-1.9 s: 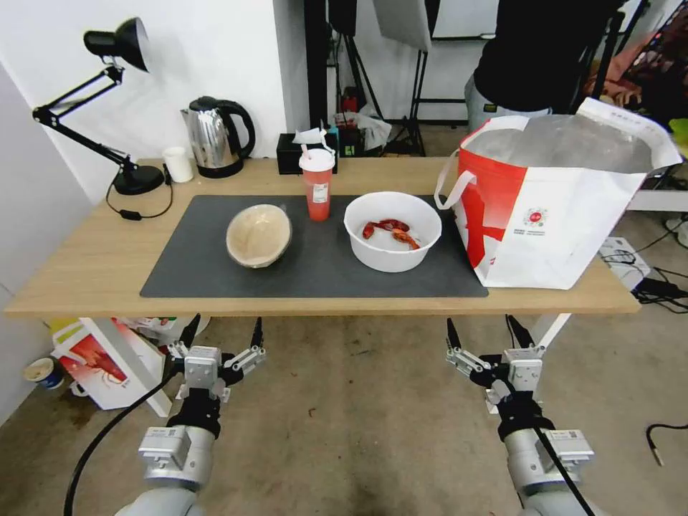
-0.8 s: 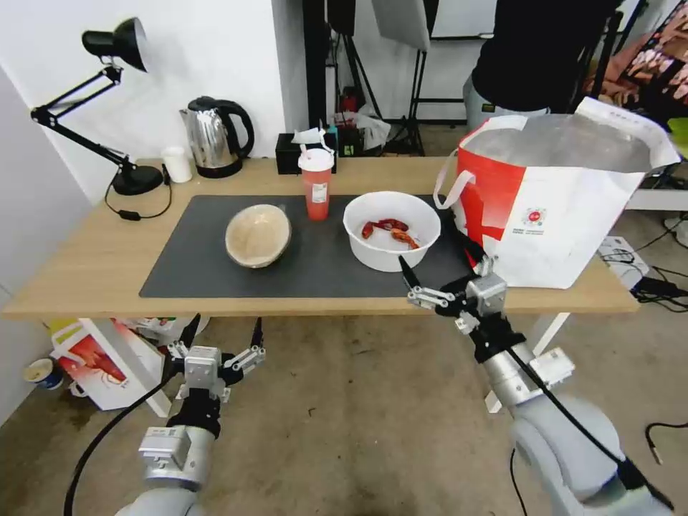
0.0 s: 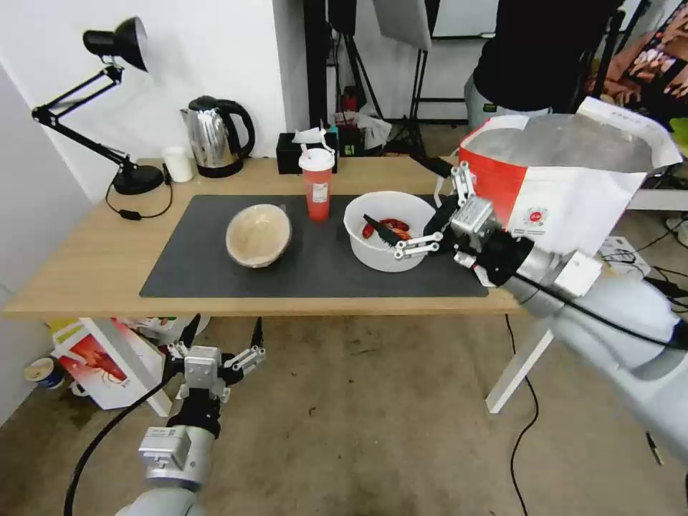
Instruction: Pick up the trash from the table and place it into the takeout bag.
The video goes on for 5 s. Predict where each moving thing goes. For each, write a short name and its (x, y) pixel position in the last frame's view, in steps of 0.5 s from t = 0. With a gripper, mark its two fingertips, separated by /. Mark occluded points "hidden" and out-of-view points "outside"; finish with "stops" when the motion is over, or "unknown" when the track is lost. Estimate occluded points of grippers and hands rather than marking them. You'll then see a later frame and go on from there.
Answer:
robot's right gripper: (410, 157)/(365, 217) (428, 113)/(393, 191) (452, 113)/(421, 189) (446, 166)/(423, 221) (414, 182)/(392, 227) (385, 170)/(359, 211) (371, 167)/(343, 206) (374, 177)/(339, 209) (380, 186)/(343, 214) (387, 205)/(349, 229) (393, 208)/(356, 232)

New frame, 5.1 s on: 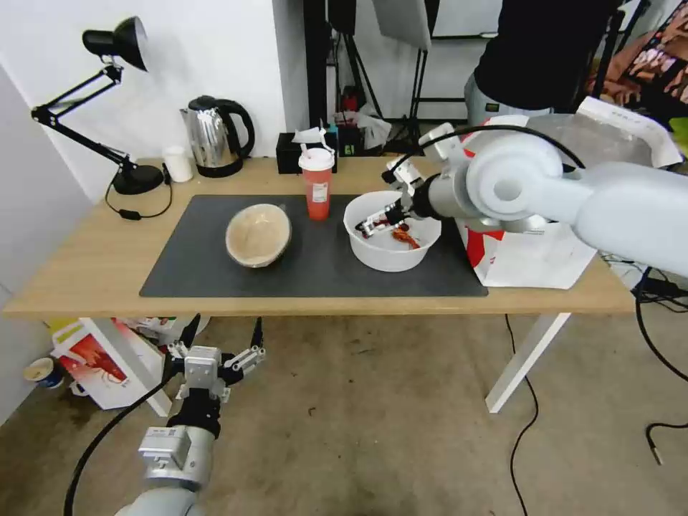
robot's right gripper: (394, 203)/(356, 227) (393, 205)/(355, 229) (388, 213)/(350, 236) (388, 213)/(352, 237) (386, 219)/(351, 243) (389, 223)/(354, 247) (384, 229)/(350, 254) (382, 237)/(349, 260) stops

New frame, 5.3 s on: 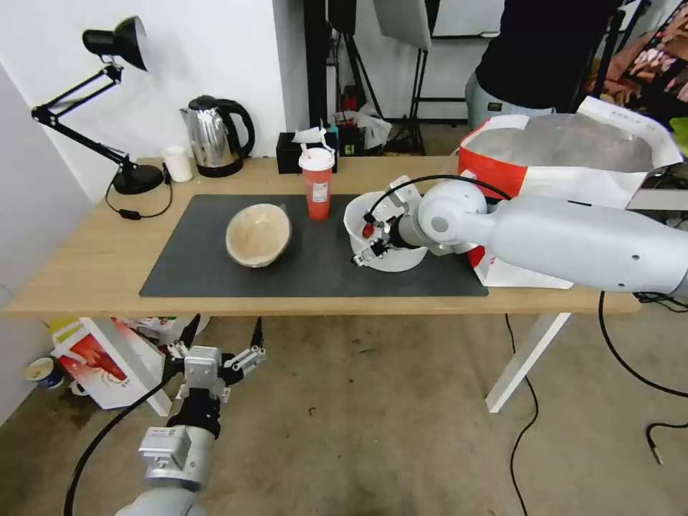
white plastic bowl with crayfish shells: (392, 230) (392, 230) (396, 230) (397, 230) (395, 226) (391, 207) (385, 174) (388, 137) (407, 99) (447, 88) (488, 94)
robot's right gripper: (383, 238)/(352, 260) (381, 242)/(355, 261) (371, 249)/(362, 256) (365, 254)/(365, 254) (363, 254)/(363, 254) (348, 225)/(348, 226) (341, 196)/(341, 196) (339, 155)/(339, 155) (358, 114)/(358, 115) (397, 108)/(397, 108) (440, 103)/(439, 103)

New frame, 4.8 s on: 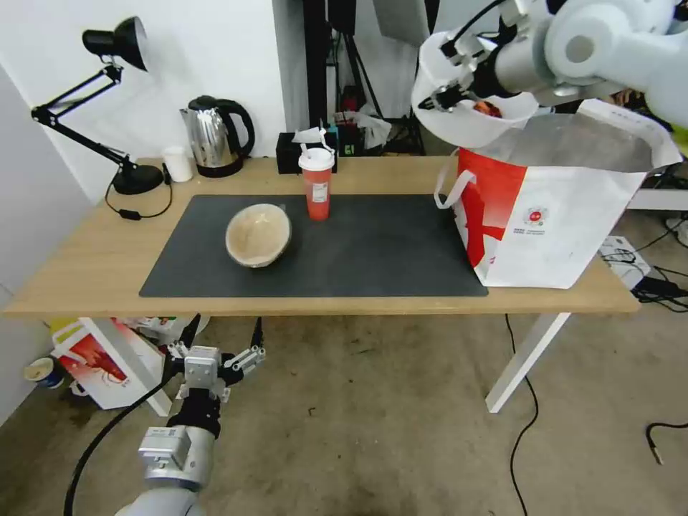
white plastic bowl with crayfish shells: (474, 89) (509, 102) (543, 115) (536, 131) (531, 144) hidden hidden hidden hidden hidden hidden
robot's right gripper: (421, 105)/(420, 105) (468, 103)/(468, 103) (490, 130)/(490, 130) (489, 146)/(489, 146) (480, 154)/(478, 154) (491, 140)/(469, 149) (507, 117)/(465, 134) (538, 57)/(487, 71) (546, 9)/(485, 17) (605, 27)/(517, 43) (590, 147)/(508, 155)

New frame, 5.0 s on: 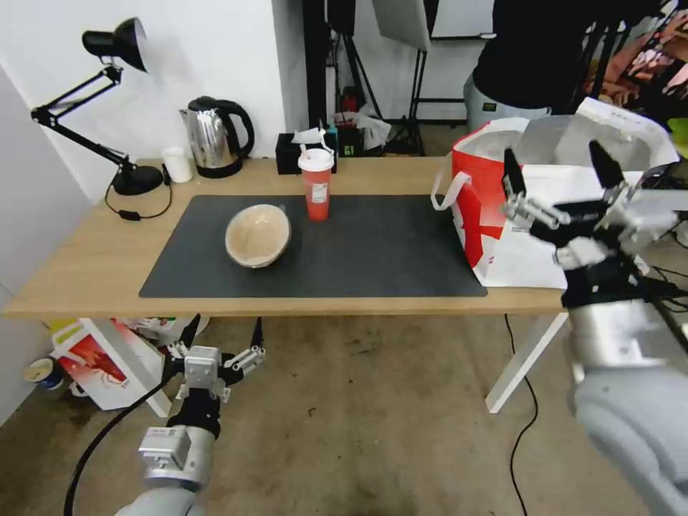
robot's right gripper: (590, 147)/(508, 155) (567, 219)/(489, 219) (541, 270)/(467, 267) (537, 299)/(467, 292) (515, 320)/(448, 315) (505, 324)/(439, 323) (507, 319)/(440, 319) (509, 317)/(442, 317) (511, 315)/(443, 315) (512, 314)/(443, 314) (453, 292)/(394, 303)

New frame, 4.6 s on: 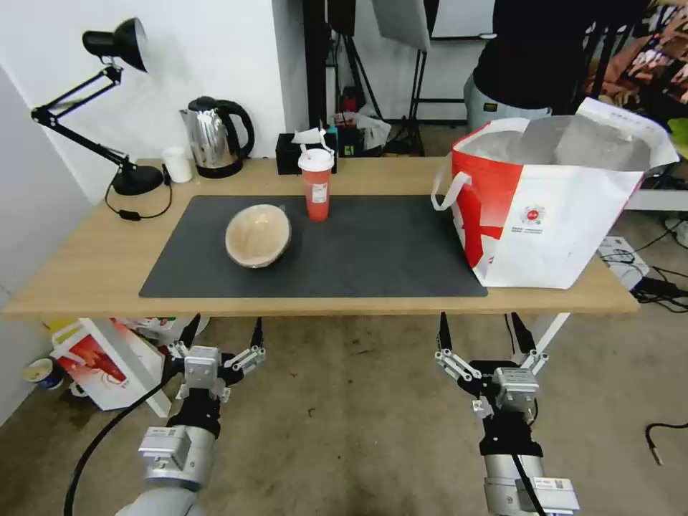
robot's right gripper: (511, 314)/(443, 313) (427, 279)/(373, 298) (383, 248)/(333, 270) (370, 204)/(321, 221) (358, 169)/(311, 186) (356, 164)/(310, 179) (352, 163)/(307, 176) (354, 159)/(311, 167) (346, 164)/(306, 168) (347, 174)/(309, 179) (341, 175)/(304, 179)

